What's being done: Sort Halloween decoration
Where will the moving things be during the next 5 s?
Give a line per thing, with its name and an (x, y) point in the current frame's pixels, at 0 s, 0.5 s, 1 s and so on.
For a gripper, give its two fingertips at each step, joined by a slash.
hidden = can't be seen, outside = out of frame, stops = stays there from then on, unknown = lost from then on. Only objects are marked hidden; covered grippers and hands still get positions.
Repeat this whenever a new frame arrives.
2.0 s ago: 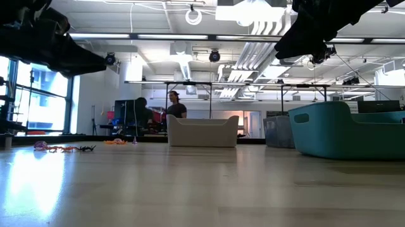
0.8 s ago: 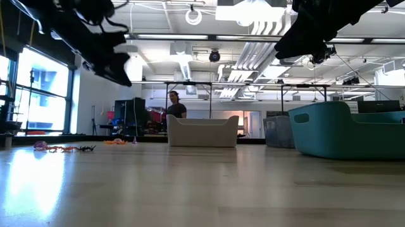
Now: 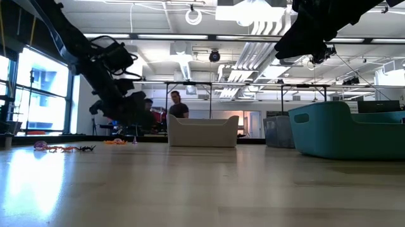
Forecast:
small pink toy: (135, 141) (135, 141) (135, 141) (135, 141) (135, 141) hidden hidden (189, 104) hidden hidden hidden
robot's left gripper: (130, 124)/(137, 123) (128, 131)/(135, 130) (133, 134)/(140, 134) (133, 140)/(140, 139) (137, 139)/(137, 139) (142, 132)/(142, 132) (162, 92)/(162, 92) (187, 97)/(187, 97) (193, 110)/(193, 110) (188, 111)/(193, 110) (153, 87)/(157, 87)

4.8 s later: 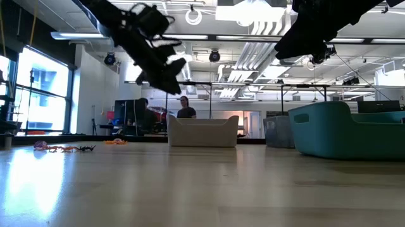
toy eyeball: (118, 141) (118, 141) (118, 141) (118, 141) (118, 141) (118, 141) (118, 141) (119, 141) (120, 141) (125, 135) (149, 111)
robot's left gripper: (176, 92)/(179, 92) (126, 102)/(131, 102) (115, 128)/(122, 129) (116, 134)/(122, 135) (116, 135)/(122, 136) (116, 134)/(122, 134) (118, 143)/(124, 143) (121, 144)/(124, 145) (123, 145)/(123, 145) (128, 135)/(128, 135) (149, 111)/(149, 111)

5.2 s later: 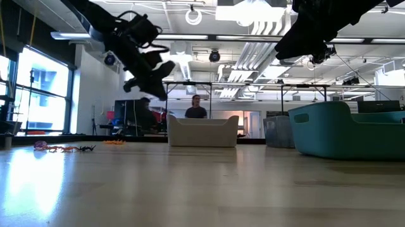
toy eyeball: (163, 99) (181, 98) hidden hidden hidden hidden hidden hidden hidden hidden hidden
robot's left gripper: (166, 97)/(166, 97) (184, 96)/(184, 96) (182, 96)/(186, 94) (162, 97)/(165, 97) (130, 109)/(133, 109) (123, 127)/(126, 127) (119, 133)/(125, 134) (118, 137)/(125, 137) (120, 142)/(127, 142) (122, 137)/(129, 136) (120, 140)/(127, 140)

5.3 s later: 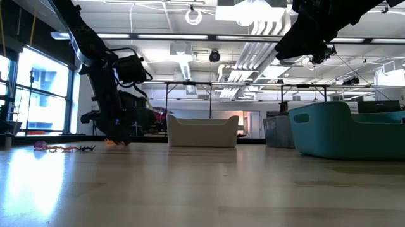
robot's left gripper: (119, 145)/(126, 146) (123, 146)/(125, 146) (131, 132)/(131, 132) (148, 104)/(148, 104) (171, 83)/(171, 83) (197, 80)/(197, 79) (245, 75)/(245, 74) (298, 64)/(299, 64) (316, 70)/(317, 70) (313, 74)/(319, 67) (304, 85)/(310, 78)

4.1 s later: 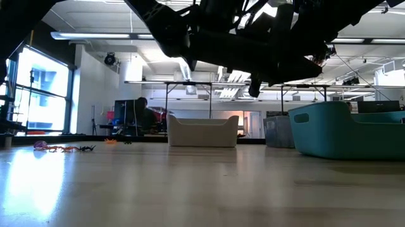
robot's left gripper: (316, 70)/(317, 70) (313, 74)/(319, 66) (297, 89)/(302, 83) (217, 89)/(221, 85) (147, 101)/(151, 99) (128, 115)/(133, 114) (126, 123)/(133, 121) (129, 139)/(137, 138) (123, 143)/(131, 143) (130, 143)/(134, 143) (138, 141)/(138, 141)

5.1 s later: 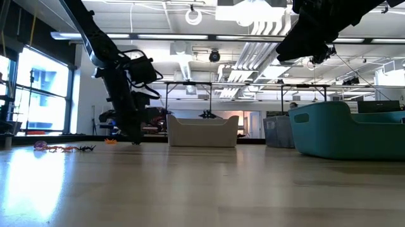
black toy spider: (136, 143) (143, 125) (149, 107) (178, 98) (212, 92) (240, 90) (259, 90) (264, 89) (269, 95) (272, 104) (275, 107)
robot's left gripper: (138, 141)/(138, 141) (144, 127)/(144, 127) (150, 105)/(150, 105) (173, 89)/(173, 89) (213, 87)/(213, 87) (240, 84)/(240, 84) (258, 85)/(258, 85) (265, 78)/(265, 78) (268, 90)/(268, 90) (271, 98)/(271, 98) (274, 99)/(274, 99)

